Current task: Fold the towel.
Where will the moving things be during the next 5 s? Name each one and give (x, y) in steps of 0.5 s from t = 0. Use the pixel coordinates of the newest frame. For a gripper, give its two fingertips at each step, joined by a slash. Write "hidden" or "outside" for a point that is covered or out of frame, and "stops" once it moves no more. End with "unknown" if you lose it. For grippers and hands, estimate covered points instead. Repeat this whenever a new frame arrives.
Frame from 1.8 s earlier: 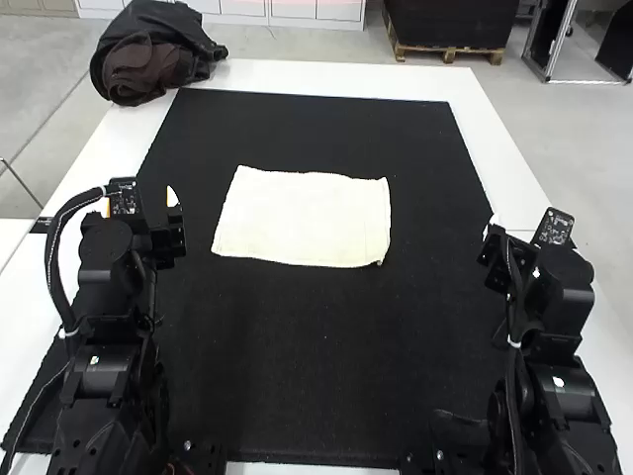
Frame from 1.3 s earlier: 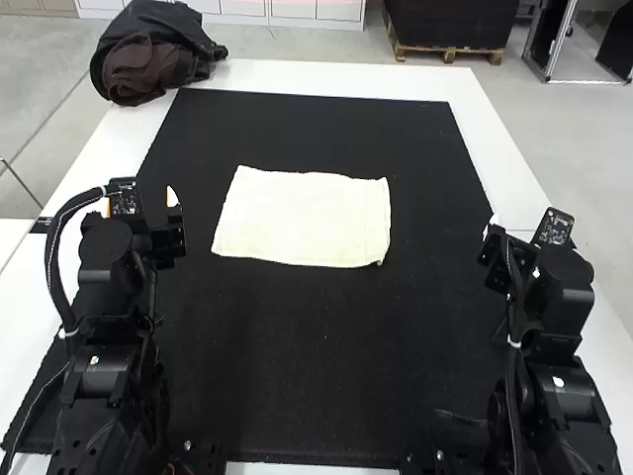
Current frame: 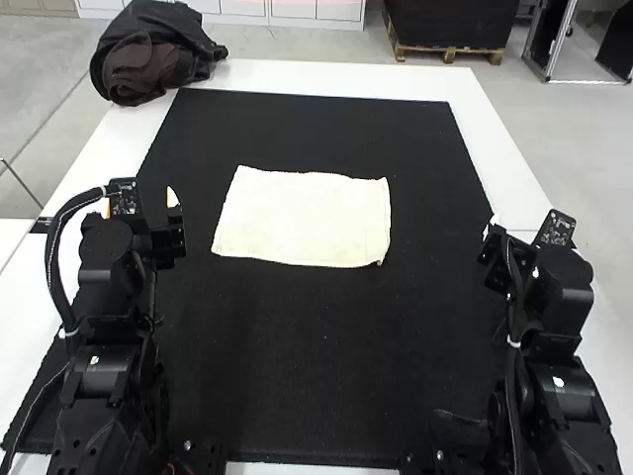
robot's left gripper: (115, 201)/(170, 192) (115, 201)/(170, 192) (115, 201)/(170, 192) (115, 201)/(170, 192) (115, 201)/(170, 192) (115, 201)/(170, 192) (116, 201)/(171, 192) (103, 159)/(164, 155) (102, 47)/(166, 53) (156, 118)/(203, 121) (173, 181)/(216, 186)
robot's right gripper: (499, 216)/(549, 236) (477, 219)/(527, 228) (469, 222)/(517, 226) (469, 222)/(517, 226) (469, 222)/(517, 226) (469, 222)/(517, 226) (469, 222)/(517, 226) (474, 189)/(530, 179) (484, 86)/(540, 78) (460, 135)/(504, 140) (451, 179)/(492, 181)

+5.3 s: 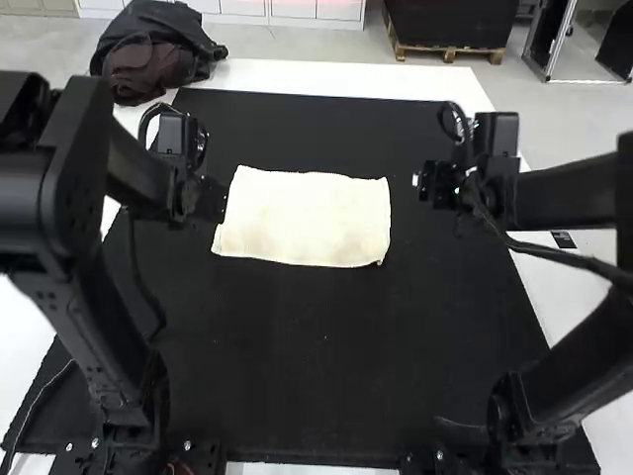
robot's left gripper: (182, 185)/(222, 194) (195, 173)/(232, 182) (205, 176)/(240, 182) (211, 183)/(244, 187) (215, 176)/(247, 180) (216, 187)/(248, 188) (216, 188)/(248, 188) (226, 187)/(238, 187) (233, 181)/(233, 181) (218, 180)/(246, 180) (229, 185)/(240, 186)
robot's right gripper: (419, 172)/(456, 168) (401, 179)/(435, 175) (378, 190)/(408, 185) (372, 192)/(401, 188) (368, 187)/(396, 183) (366, 188)/(394, 184) (366, 189)/(394, 185) (382, 190)/(388, 189) stops

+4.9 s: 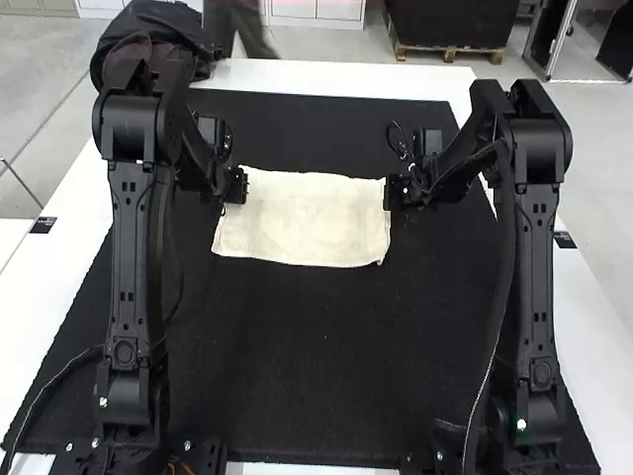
cream towel: (305, 218) (305, 218) (304, 218) (303, 218) (303, 216) (301, 214) (301, 216) (300, 223) (300, 230) (300, 236) (299, 239)
robot's left gripper: (221, 185)/(246, 186) (236, 185)/(236, 185) (234, 172)/(234, 172) (232, 183)/(232, 183) (229, 172)/(229, 172) (224, 170)/(224, 170) (220, 179)/(220, 179) (218, 188)/(218, 188) (216, 204)/(216, 204) (216, 223)/(216, 223) (182, 223)/(220, 225)
robot's right gripper: (385, 189)/(385, 189) (384, 189)/(384, 189) (386, 186)/(386, 186) (387, 171)/(387, 171) (388, 179)/(388, 179) (392, 171)/(392, 171) (392, 178)/(392, 178) (393, 189)/(393, 189) (393, 214)/(393, 214) (393, 231)/(393, 231) (378, 238)/(403, 241)

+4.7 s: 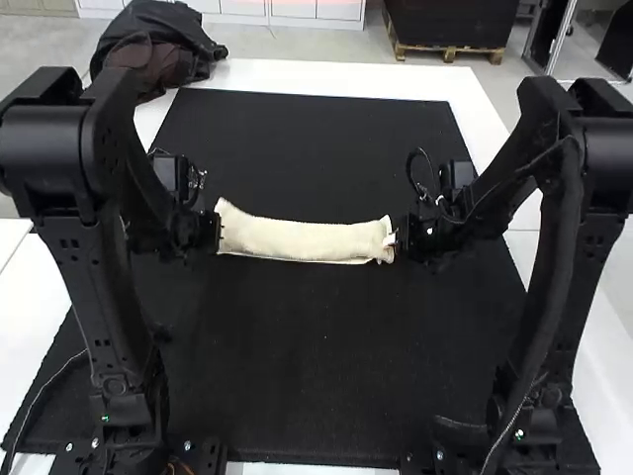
cream towel: (300, 238) (299, 239) (299, 239) (299, 239) (299, 239) (298, 239) (298, 239) (303, 230) (296, 228) (284, 229) (272, 230)
robot's left gripper: (203, 226)/(223, 227) (172, 219)/(211, 219) (161, 195)/(201, 195) (152, 186)/(194, 185) (152, 186)/(193, 185) (152, 187)/(194, 186) (139, 187)/(182, 184) (136, 185)/(179, 182) (136, 185)/(179, 182) (135, 180)/(178, 177) (135, 193)/(178, 188)
robot's right gripper: (386, 239)/(398, 241) (378, 237)/(403, 241) (365, 221)/(390, 223) (365, 220)/(391, 221) (371, 222)/(398, 223) (365, 230)/(392, 230) (373, 235)/(373, 235) (379, 206)/(379, 206) (348, 194)/(348, 194) (309, 201)/(309, 201) (275, 204)/(275, 204)

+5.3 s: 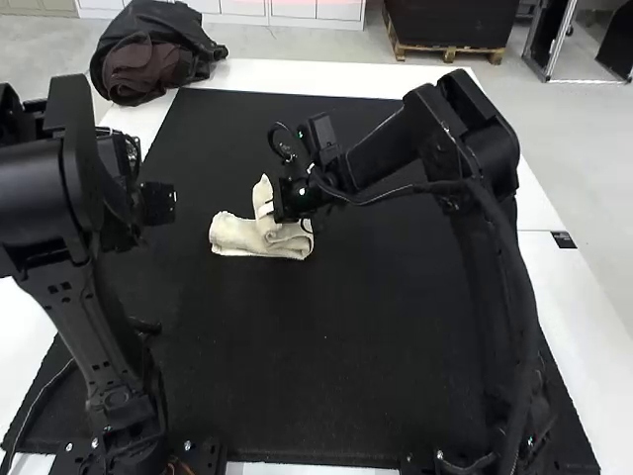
robot's left gripper: (126, 195)/(169, 189) (127, 204)/(170, 197) (125, 198)/(169, 192) (125, 199)/(169, 192) (124, 196)/(168, 190) (124, 194)/(168, 188) (120, 183)/(166, 178) (121, 184)/(166, 178) (119, 173)/(165, 167) (147, 122)/(193, 118) (157, 78)/(206, 76)
robot's right gripper: (261, 207)/(261, 207) (245, 204)/(245, 204) (233, 200)/(242, 198) (227, 187)/(242, 184) (239, 194)/(239, 194) (236, 198)/(236, 198) (234, 207)/(234, 207) (232, 221)/(232, 221) (234, 211)/(234, 211) (252, 97)/(252, 97) (316, 12)/(316, 12)

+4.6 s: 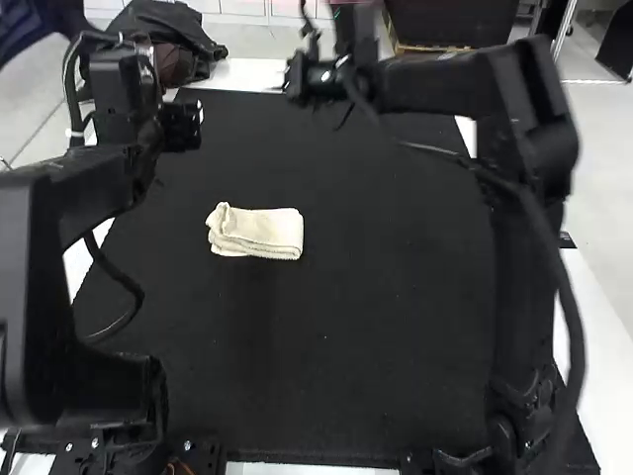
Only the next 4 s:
robot's left gripper: (151, 107)/(197, 104) (153, 75)/(204, 73) (127, 34)/(186, 32) (103, 46)/(170, 45) (73, 43)/(153, 51) (129, 143)/(189, 154) (150, 194)/(202, 204) (154, 195)/(206, 205) (148, 204)/(198, 199)
robot's right gripper: (263, 76)/(263, 76) (331, 5)/(331, 5) outside (489, 39)/(514, 27) (542, 43)/(611, 37) (490, 150)/(549, 148) (455, 206)/(502, 200) (473, 220)/(523, 224) (474, 221)/(523, 225)

